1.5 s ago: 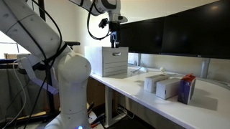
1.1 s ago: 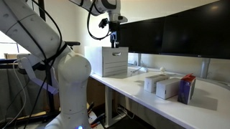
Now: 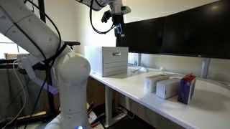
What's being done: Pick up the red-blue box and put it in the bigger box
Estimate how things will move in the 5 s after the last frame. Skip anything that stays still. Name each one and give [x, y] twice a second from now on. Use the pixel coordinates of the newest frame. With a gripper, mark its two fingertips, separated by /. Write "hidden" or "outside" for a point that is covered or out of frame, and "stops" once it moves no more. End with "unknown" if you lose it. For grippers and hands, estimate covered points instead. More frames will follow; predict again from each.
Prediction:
gripper: [123, 41]/[119, 43] [135, 35]/[129, 38] [156, 31]/[144, 34] [180, 26]/[161, 31] [199, 27]/[178, 33] [199, 29]/[178, 34] [204, 42]/[182, 46] [205, 55]/[183, 56] [206, 69]/[182, 67] [202, 77]/[178, 74] [192, 81]/[171, 77]

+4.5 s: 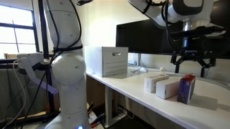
red-blue box: [187, 89] [187, 89] [187, 89] [185, 89] [184, 87] [185, 86] [179, 76] [165, 63] [152, 53] [143, 48] [135, 42]
gripper: [201, 77]/[178, 74] [192, 82]/[171, 78] [193, 86]/[173, 82] [188, 87]/[177, 84] [187, 86]/[178, 84] [187, 84]/[178, 82] [181, 74]/[173, 73] [164, 60]/[158, 60] [150, 51]/[145, 51] [142, 47]/[137, 47] [133, 40]/[129, 41]

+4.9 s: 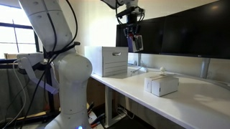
red-blue box: [135, 43] [131, 38] [128, 38] [124, 38] [117, 37] [114, 38] [115, 38] [116, 39] [114, 48] stops
gripper: [134, 41]/[130, 42] [130, 36]/[126, 37] [129, 36]/[125, 36] [124, 36]/[120, 37] [116, 35]/[113, 36] [113, 37]/[110, 38] [115, 36]/[112, 36] [116, 36]/[112, 37] [118, 35]/[110, 36] [121, 32]/[113, 34] [123, 29]/[116, 32]

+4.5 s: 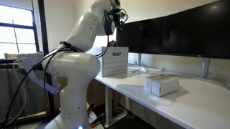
gripper: [120, 33]/[113, 35] [123, 29]/[116, 32] [127, 24]/[123, 27] [135, 13]/[132, 18] outside/[137, 6] outside outside outside outside outside outside

